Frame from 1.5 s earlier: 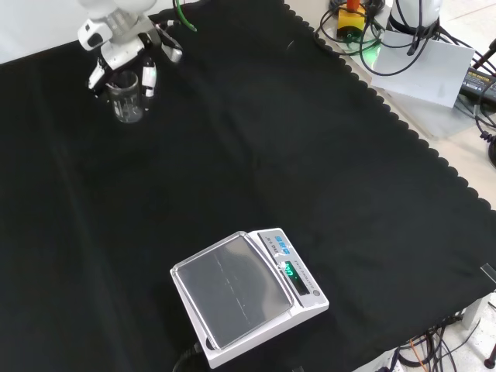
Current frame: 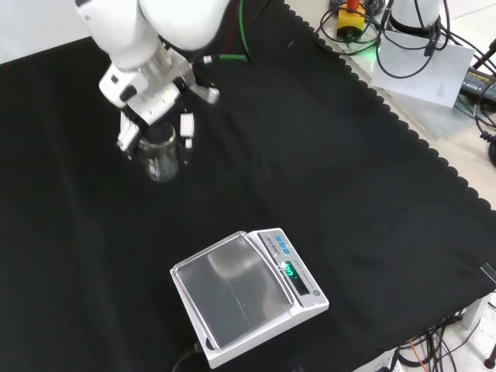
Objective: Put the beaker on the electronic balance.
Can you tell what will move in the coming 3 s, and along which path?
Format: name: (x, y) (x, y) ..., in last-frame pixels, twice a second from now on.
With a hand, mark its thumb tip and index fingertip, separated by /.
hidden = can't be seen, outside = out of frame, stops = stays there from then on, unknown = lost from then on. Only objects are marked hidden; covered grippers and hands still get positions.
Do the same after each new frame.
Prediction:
clear glass beaker: (160, 153) (185, 196) (204, 228) (211, 243) (219, 258) (221, 262) (222, 262)
white five-fingered robot hand: (184, 161)/(138, 156) (212, 205)/(165, 205) (230, 235)/(185, 241) (237, 247)/(193, 257) (243, 258)/(201, 273) (249, 265)/(186, 292) (257, 263)/(180, 295)

